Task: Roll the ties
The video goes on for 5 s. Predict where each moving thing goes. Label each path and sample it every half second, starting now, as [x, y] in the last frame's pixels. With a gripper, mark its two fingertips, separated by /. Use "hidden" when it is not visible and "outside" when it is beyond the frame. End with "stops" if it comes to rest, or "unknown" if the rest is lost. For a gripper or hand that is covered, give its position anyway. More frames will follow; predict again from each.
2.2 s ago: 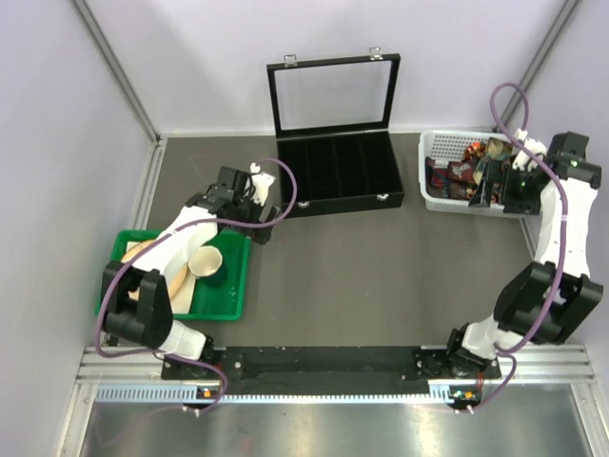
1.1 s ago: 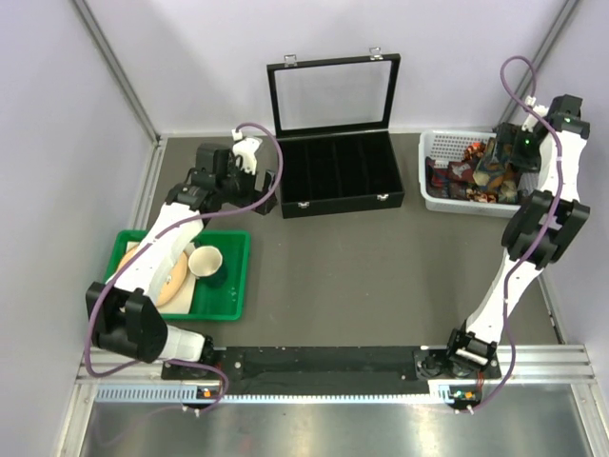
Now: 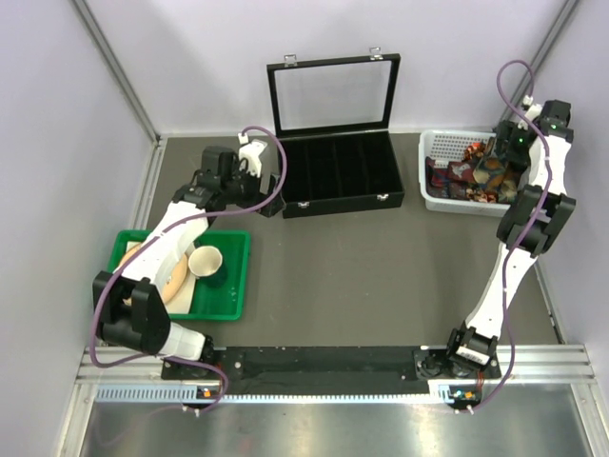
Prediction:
orange and green patterned tie: [491, 165] [491, 165] [491, 166] [496, 158] [510, 131] [462, 163] [381, 284] [389, 281] [395, 283] stops
robot's left gripper: [259, 195]/[284, 205] [260, 198]/[285, 207] [260, 196]/[285, 206] [260, 190]/[285, 200] [257, 185]/[283, 194] [271, 186]/[292, 205] [284, 214]/[298, 239] [287, 228]/[300, 253] [311, 235]/[321, 258] [313, 229]/[324, 252] [295, 218]/[311, 239]
robot's right gripper: [489, 157]/[510, 162] [491, 151]/[504, 154] [487, 151]/[497, 154] [491, 156]/[491, 156] [515, 107]/[515, 107] [455, 146]/[455, 146] [381, 267]/[381, 267] [408, 270]/[408, 270] [440, 253]/[437, 276] [473, 221]/[480, 234] [405, 270]/[428, 255]

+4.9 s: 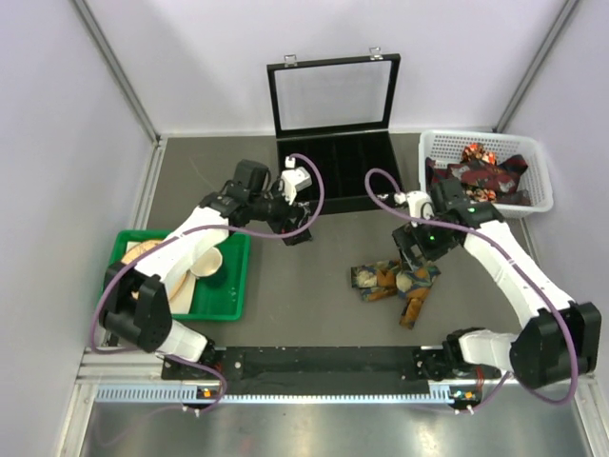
orange and green patterned tie: [400, 283] [400, 283] [399, 283] [399, 283] [399, 283] [399, 284] [407, 282] [411, 281] [414, 281] [415, 281] [419, 280]
robot's left gripper: [297, 217]/[313, 237] [295, 222]/[311, 243] [326, 245]/[333, 273] [291, 212]/[311, 227] [269, 210]/[292, 221] [275, 216]/[296, 228] [338, 245]/[345, 273] [321, 236]/[335, 258] [288, 219]/[309, 235] [287, 224]/[308, 238] [303, 232]/[317, 252]
robot's right gripper: [405, 267]/[430, 253] [407, 278]/[422, 264] [440, 258]/[440, 258] [405, 297]/[419, 269] [403, 304]/[408, 273] [427, 267]/[427, 267] [461, 263]/[461, 263] [439, 263]/[452, 254] [413, 273]/[425, 261] [412, 280]/[422, 267] [446, 271]/[458, 263]

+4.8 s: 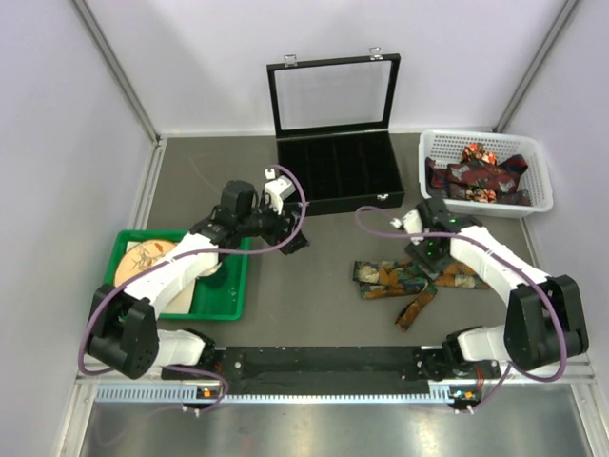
orange and green patterned tie: [418, 281] [423, 279] [423, 279] [423, 279] [423, 278] [412, 274] [391, 275] stops
robot's left gripper: [291, 226]/[310, 242] [357, 267]/[359, 296] [396, 287]/[397, 316] [403, 301]/[405, 329] [404, 303]/[408, 317] [357, 298]/[357, 298] [272, 277]/[272, 277] stops
robot's right gripper: [435, 273]/[446, 262] [455, 280]/[467, 275] [461, 276]/[470, 273] [467, 280]/[473, 278] [471, 280]/[474, 279] [475, 279]/[475, 279] [480, 278]/[480, 278] [464, 247]/[471, 244] [454, 252]/[456, 251] [458, 256]/[458, 256] [454, 250]/[465, 242]

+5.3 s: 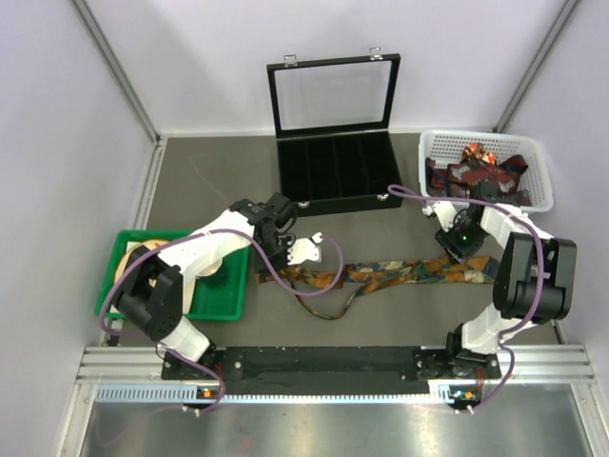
orange and green patterned tie: [393, 275] [393, 275] [393, 274] [391, 275] [394, 276] [399, 277] [401, 277] [405, 277] [418, 276] [432, 276] [438, 275]
robot's left gripper: [270, 274]/[270, 274] [269, 273]/[269, 273] [267, 269]/[267, 269] [269, 269]/[269, 270] [271, 262]/[271, 264] [281, 243]/[285, 265] [343, 261]/[338, 291] [368, 266]/[366, 284] [367, 271]/[366, 293] [301, 232]/[309, 261] [279, 214]/[297, 243]
robot's right gripper: [453, 262]/[460, 255] [461, 258]/[461, 258] [453, 282]/[470, 260] [448, 285]/[453, 270] [481, 275]/[481, 275] [501, 283]/[501, 283] [502, 281]/[502, 281] [504, 277]/[504, 277] [513, 270]/[513, 270] [528, 271]/[528, 271] [534, 260]/[551, 232]

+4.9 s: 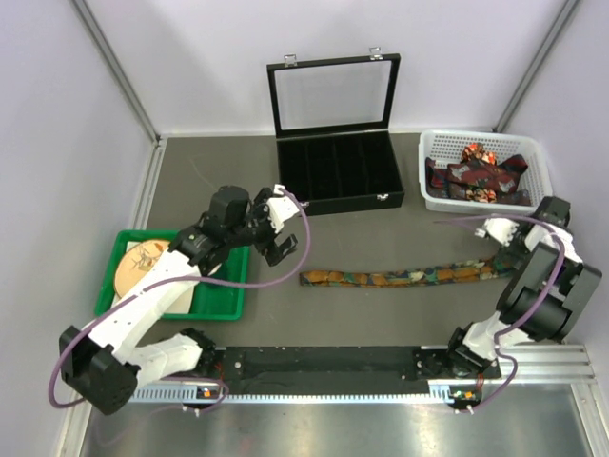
robot's left gripper: [280, 218]/[296, 248] [285, 213]/[301, 241] [297, 249]/[298, 278] [306, 268]/[304, 290] [300, 276]/[300, 287] [299, 272]/[299, 294] [306, 279]/[305, 289] [310, 276]/[310, 285] [340, 273]/[339, 283] stops
robot's right gripper: [532, 269]/[544, 245] [494, 200]/[525, 175] [380, 231]/[397, 228] [365, 262]/[365, 262] [350, 282]/[350, 282] [346, 274]/[346, 274] [343, 277]/[343, 277] [342, 279]/[342, 279] [342, 279]/[342, 279] [355, 270]/[358, 271] [344, 272]/[347, 274]

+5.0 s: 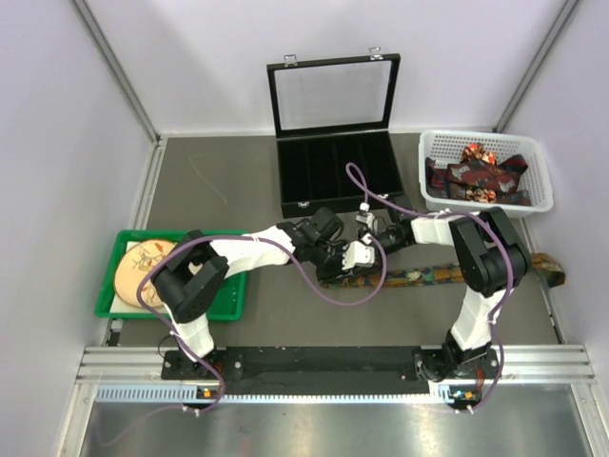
robot's left gripper: [343, 274]/[343, 284] [344, 274]/[344, 283] [342, 266]/[342, 287] [327, 264]/[326, 284] [342, 273]/[342, 280] [344, 274]/[344, 281] [347, 275]/[347, 281] [343, 262]/[344, 287] [340, 276]/[340, 283] [329, 269]/[330, 288] [327, 271]/[328, 287]

